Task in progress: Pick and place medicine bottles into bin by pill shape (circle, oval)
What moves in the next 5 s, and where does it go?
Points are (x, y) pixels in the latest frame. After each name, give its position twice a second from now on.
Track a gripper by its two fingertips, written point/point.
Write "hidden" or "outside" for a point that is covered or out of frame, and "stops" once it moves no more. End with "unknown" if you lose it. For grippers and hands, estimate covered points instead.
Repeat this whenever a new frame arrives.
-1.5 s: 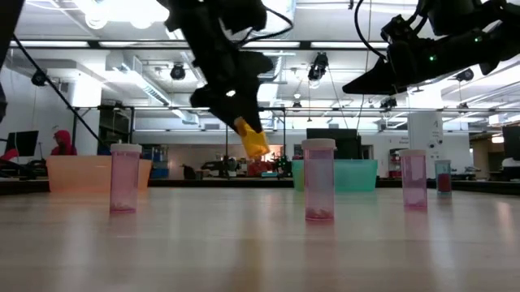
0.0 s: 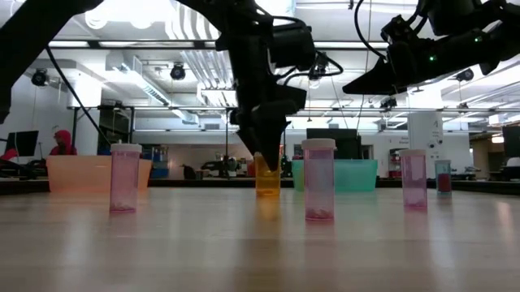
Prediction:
robot's left gripper: (261, 163)/(271, 166) (282, 105)/(289, 103) (279, 47)/(285, 45) (263, 38)/(270, 38) (258, 37)/(266, 37) stops
robot's right gripper: (343, 89)/(344, 91) (345, 91)/(345, 94) (328, 100)/(328, 104) (278, 120)/(279, 121) (255, 145)/(255, 145) (251, 136)/(251, 136) (250, 144)/(250, 144) (252, 148)/(252, 148) (251, 126)/(251, 126) (257, 126)/(259, 128) (248, 143)/(249, 143)

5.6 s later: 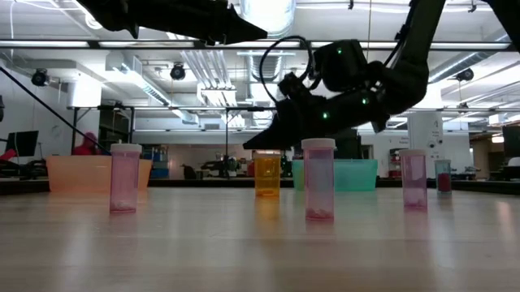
orange pill bottle: (267, 174) (266, 174) (268, 175) (265, 175) (268, 175) (268, 175) (268, 175) (272, 171) (290, 141) (311, 92) (332, 129)
robot's left gripper: (258, 37)/(265, 37) (258, 36)/(265, 36) (258, 37)/(265, 37) (258, 37)/(265, 36) (258, 37)/(265, 36) (258, 35)/(266, 35) (258, 36)/(265, 35) (258, 36)/(265, 35) (258, 35)/(266, 34) (252, 40)/(262, 42) (246, 47)/(257, 51)
robot's right gripper: (246, 143)/(246, 143) (249, 155)/(249, 155) (250, 131)/(250, 131) (250, 155)/(250, 155) (266, 112)/(266, 112) (272, 142)/(275, 144) (262, 162)/(265, 161) (264, 163)/(266, 162) (286, 122)/(289, 130) (302, 79)/(303, 98) (324, 126)/(333, 129)

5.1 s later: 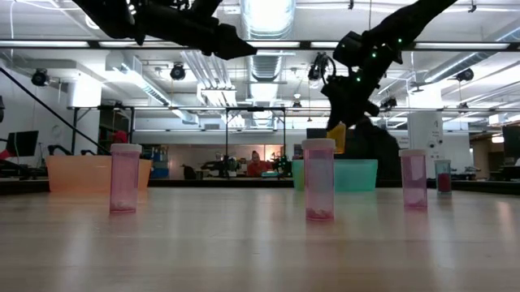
orange pill bottle: (336, 136) (357, 124) (361, 142) (362, 153) (362, 160) (359, 170) (359, 171) stops
robot's left gripper: (244, 48)/(255, 52) (240, 50)/(252, 55) (240, 51)/(252, 54) (240, 52)/(252, 54) (240, 53)/(252, 55) (239, 56)/(251, 58) (239, 56)/(251, 58) (239, 58)/(252, 59) (239, 59)/(252, 58) (243, 58)/(257, 50) (251, 47)/(263, 33)
robot's right gripper: (329, 129)/(338, 131) (349, 116)/(358, 118) (353, 132)/(361, 134) (354, 143)/(362, 143) (352, 150)/(360, 150) (349, 164)/(356, 163) (348, 166)/(357, 165) (347, 150)/(357, 151) (343, 117)/(352, 122) (343, 91)/(346, 99) (358, 76)/(355, 86)

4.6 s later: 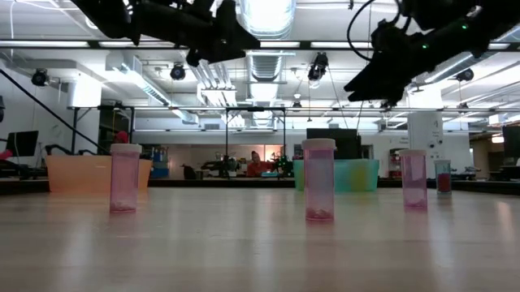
robot's left gripper: (245, 55)/(258, 46) (252, 45)/(264, 30) (261, 19)/outside (278, 8)/outside (293, 45)/(308, 25) (210, 92)/(237, 66) (137, 107)/(165, 94) (114, 135)/(114, 126) (135, 136)/(116, 133) (138, 146)/(119, 147) (136, 147)/(122, 148)
robot's right gripper: (346, 89)/(348, 98) (362, 68)/(357, 78) (377, 4)/(363, 19) outside outside stops

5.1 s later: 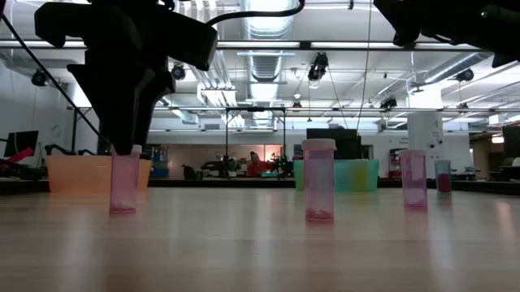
pink pill bottle: (124, 178) (130, 166) (145, 148) (172, 117) (150, 128) (134, 139) (129, 151) (123, 164) hidden hidden hidden
robot's left gripper: (135, 147)/(123, 148) (130, 147)/(123, 147) (147, 122)/(144, 121) (170, 101)/(173, 102) (146, 112)/(152, 114) (130, 130)/(136, 132) (124, 135)/(130, 138) (119, 150)/(126, 152) (115, 156)/(121, 158) stops

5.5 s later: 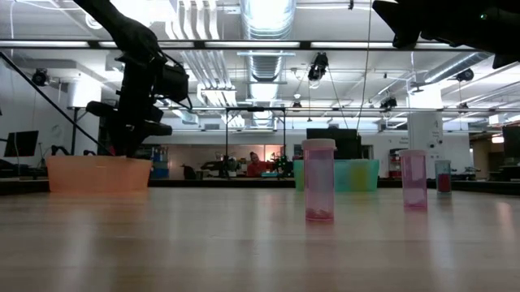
robot's left gripper: (118, 156)/(125, 158) (115, 154)/(127, 159) (134, 133)/(145, 135) (201, 89)/(209, 86) (247, 51)/(254, 48) (253, 61)/(259, 60) stops
robot's right gripper: outside/(372, 5) outside/(372, 5) outside/(371, 7) outside/(369, 16) (384, 28)/(374, 55) (428, 89)/(443, 111) (410, 109)/(422, 126) (466, 136)/(441, 144) (423, 173)/(404, 180) (419, 176)/(406, 181) (412, 173)/(405, 175)

